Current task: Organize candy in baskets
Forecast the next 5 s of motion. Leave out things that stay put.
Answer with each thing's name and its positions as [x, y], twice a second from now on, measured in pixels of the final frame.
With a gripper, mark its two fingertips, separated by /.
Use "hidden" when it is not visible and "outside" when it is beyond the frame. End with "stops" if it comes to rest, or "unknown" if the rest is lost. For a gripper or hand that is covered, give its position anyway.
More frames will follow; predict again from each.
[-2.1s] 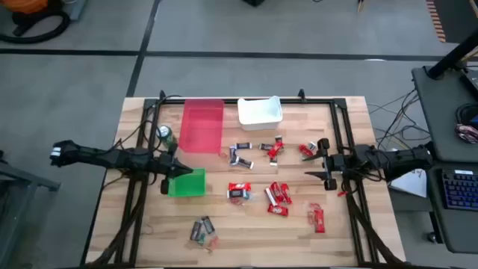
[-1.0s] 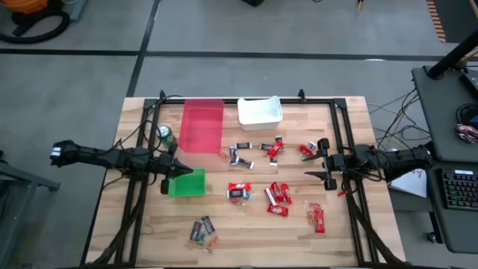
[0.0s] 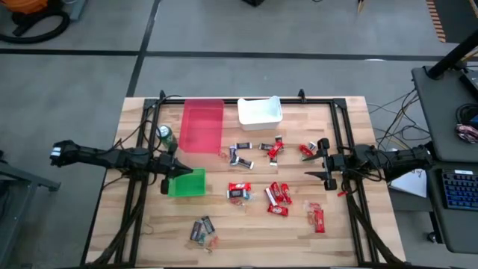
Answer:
robot's left gripper: [193, 172]/[193, 172] [193, 172]/[193, 172] [193, 172]/[193, 172] [193, 172]/[193, 172] [182, 158]/[182, 158] [176, 150]/[176, 150] [190, 150]/[190, 150] [193, 147]/[193, 147] stops
robot's right gripper: [303, 174]/[301, 163] [303, 174]/[301, 163] [303, 174]/[301, 164] [303, 174]/[301, 164] [304, 173]/[301, 162] [306, 169]/[303, 161] [303, 146]/[304, 140] [296, 146]/[301, 141] [281, 154]/[283, 144] [278, 154]/[277, 145] [278, 152]/[277, 144]

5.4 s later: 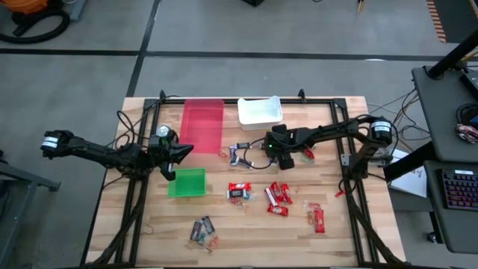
red KitKat bar: hidden hidden [269, 146] [247, 138] [223, 132] [212, 137] [210, 144] stops
robot's left gripper: [194, 148]/[194, 148] [195, 149]/[195, 149] [196, 149]/[196, 149] [195, 148]/[195, 148] [190, 145]/[190, 145] [190, 144]/[190, 144] [190, 145]/[190, 145] [200, 149]/[200, 149] [220, 160]/[220, 160] [227, 166]/[227, 166] [232, 158]/[232, 165]
robot's right gripper: [277, 153]/[275, 144] [277, 150]/[276, 146] [276, 147]/[276, 147] [252, 143]/[252, 143] [221, 132]/[221, 131] [214, 137]/[214, 136] [214, 139]/[215, 132] [232, 150]/[232, 143] [253, 160]/[253, 153] [268, 163]/[267, 156] [268, 164]/[268, 156]

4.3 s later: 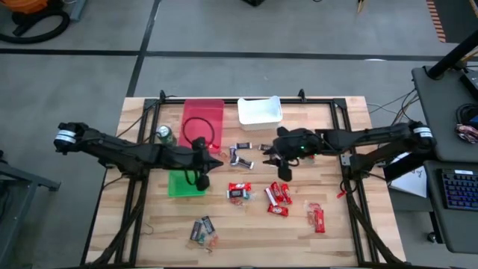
small red candy in clear wrapper: [223, 155] hidden hidden hidden hidden hidden [236, 170] [236, 172] hidden hidden hidden
robot's left gripper: [224, 164]/[224, 164] [232, 164]/[232, 168] [231, 158]/[231, 166] [229, 155]/[230, 162] [229, 156]/[229, 161] [229, 162]/[229, 162] [234, 163]/[234, 163] [229, 169]/[229, 170] [234, 170]/[233, 179] [233, 169]/[233, 175] [231, 172]/[231, 172]

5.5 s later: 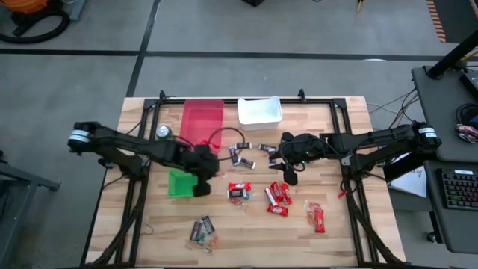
small red candy in clear wrapper: [220, 174] hidden hidden hidden hidden [181, 186] stops
dark mini chocolate bar: [273, 158] hidden hidden hidden hidden hidden hidden hidden hidden hidden [255, 147]
robot's left gripper: [214, 175]/[214, 175] [184, 182]/[184, 182] [180, 181]/[181, 184] [194, 181]/[194, 184] [204, 172]/[203, 176] [203, 154]/[204, 158] [203, 153]/[204, 157] [205, 153]/[206, 157] [207, 154]/[209, 158] [209, 154]/[210, 158] [213, 159]/[215, 162]
robot's right gripper: [269, 167]/[269, 160] [268, 167]/[268, 159] [267, 166]/[268, 159] [265, 164]/[267, 159] [272, 160]/[276, 156] [272, 156]/[279, 152] [268, 159]/[276, 155] [268, 159]/[275, 156] [270, 158]/[271, 157] [268, 154]/[268, 154] [256, 146]/[256, 146]

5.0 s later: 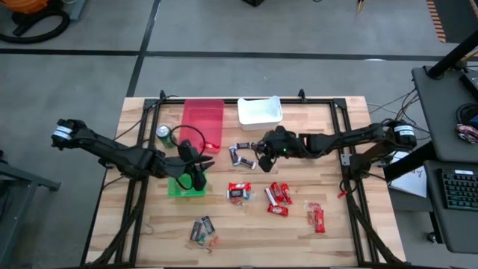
dark mini chocolate bar: [255, 147] [260, 121] [264, 95] [261, 94] [258, 100] [259, 111] [259, 117] stops
robot's left gripper: [213, 159]/[215, 162] [208, 144]/[209, 148] [194, 128]/[196, 131] [198, 140]/[200, 141] [196, 136]/[198, 138] [197, 137]/[200, 139] [211, 161]/[212, 164] [220, 175]/[221, 179] [229, 179]/[230, 182] stops
robot's right gripper: [256, 146]/[256, 146] [254, 123]/[254, 123] [265, 88]/[265, 88] [264, 92]/[264, 92] [260, 99]/[260, 99] [259, 107]/[262, 103] [260, 128]/[262, 123] [263, 164]/[264, 159] [284, 170]/[286, 165] [302, 153]/[308, 146] [302, 150]/[309, 142]

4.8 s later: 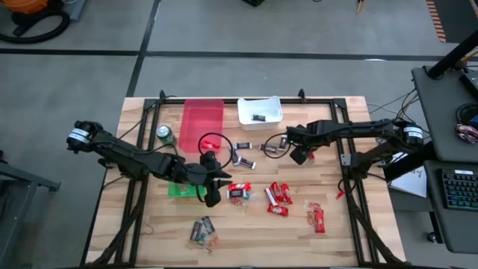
red KitKat bar: [306, 151] [306, 151] [306, 151] [305, 149] hidden [266, 155] [257, 164] [247, 174] [236, 162] [225, 149] [214, 132]
robot's left gripper: [231, 178]/[232, 182] [231, 177]/[232, 181] [231, 177]/[232, 181] [231, 177]/[232, 181] [233, 180]/[233, 184] [238, 175]/[238, 182] [247, 168]/[249, 180] [248, 171]/[250, 177] [249, 174]/[249, 174] [233, 158]/[233, 158] [213, 132]/[214, 132]
robot's right gripper: [302, 150]/[309, 142] [297, 151]/[305, 143] [296, 151]/[301, 146] [298, 146]/[298, 146] [280, 141]/[280, 140] [263, 152]/[263, 151] [249, 168]/[248, 168] [244, 169]/[244, 169] [245, 170]/[244, 167] [248, 152]/[248, 144] [256, 123]/[260, 115]

